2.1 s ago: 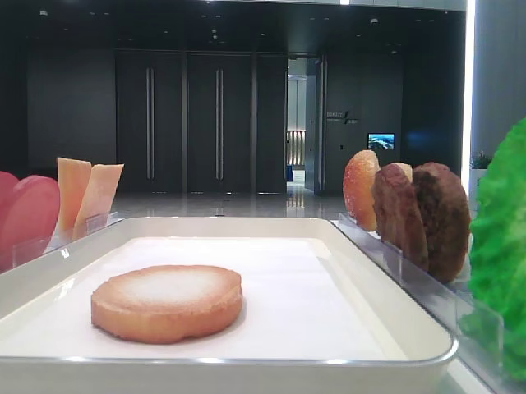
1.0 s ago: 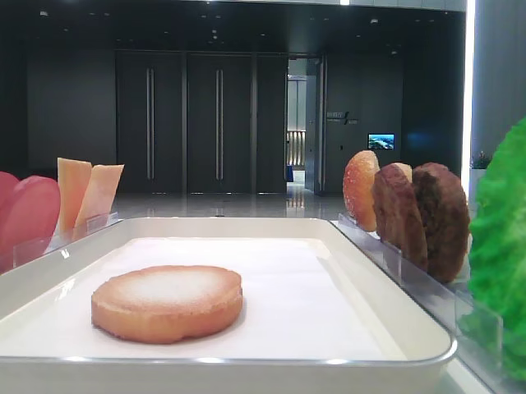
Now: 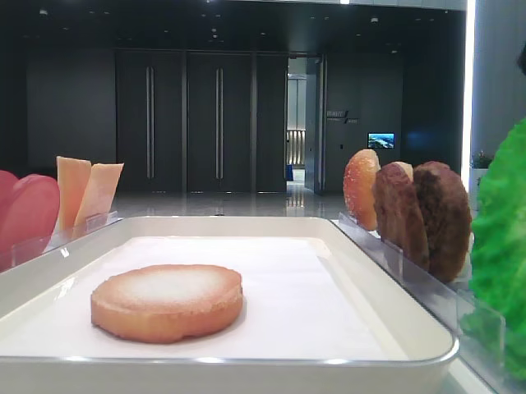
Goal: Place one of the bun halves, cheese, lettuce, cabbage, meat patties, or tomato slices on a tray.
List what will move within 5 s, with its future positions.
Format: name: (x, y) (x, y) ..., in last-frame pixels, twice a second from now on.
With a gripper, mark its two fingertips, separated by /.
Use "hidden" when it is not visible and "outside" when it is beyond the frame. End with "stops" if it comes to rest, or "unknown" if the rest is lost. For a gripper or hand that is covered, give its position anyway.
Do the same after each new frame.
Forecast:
green lettuce leaf: (514, 226) (514, 226) (514, 226) (514, 226) (514, 226) (514, 226) (514, 226) (512, 224) (510, 219) (517, 205) (515, 141)
robot's right gripper: outside outside outside outside outside (500, 32)/outside (487, 133)/outside (510, 134)/outside outside outside outside

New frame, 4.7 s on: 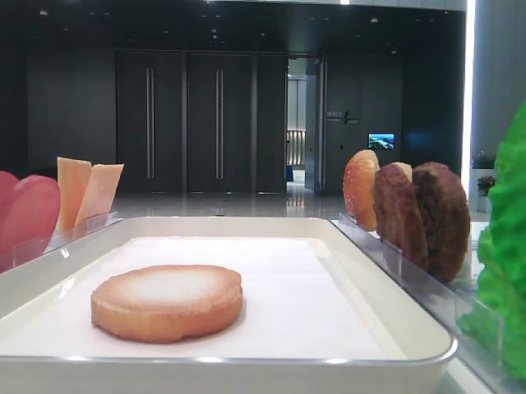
green lettuce leaf: (521, 195) (504, 102) (330, 78) (155, 57) (87, 117) (108, 146) (120, 166) (118, 198) (116, 231) (123, 250) (136, 260)
robot's right gripper: outside outside outside outside (110, 37)/(114, 42) (153, 77)/(156, 82) (151, 128)/(154, 133) (151, 138)/(155, 142) (152, 171)/(155, 175) (160, 185)/(164, 189) (186, 196)/(189, 199)

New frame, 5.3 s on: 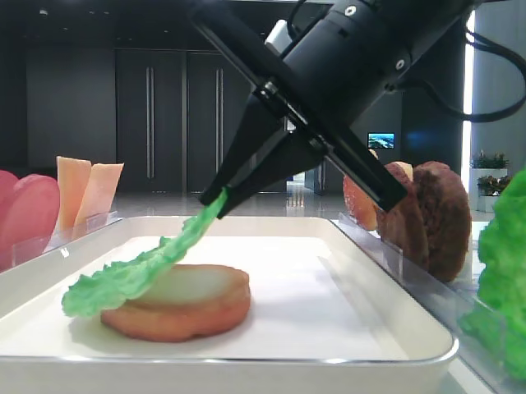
green lettuce leaf: (144, 266) (158, 272) (167, 278) (170, 283) stops
robot's right gripper: (200, 207)/(203, 211) (214, 221)/(219, 226) (189, 200)/(248, 247) (203, 203)/(267, 248) (234, 119)/(296, 160) (282, 45)/(346, 81) (449, 47)/(513, 62) outside outside outside outside

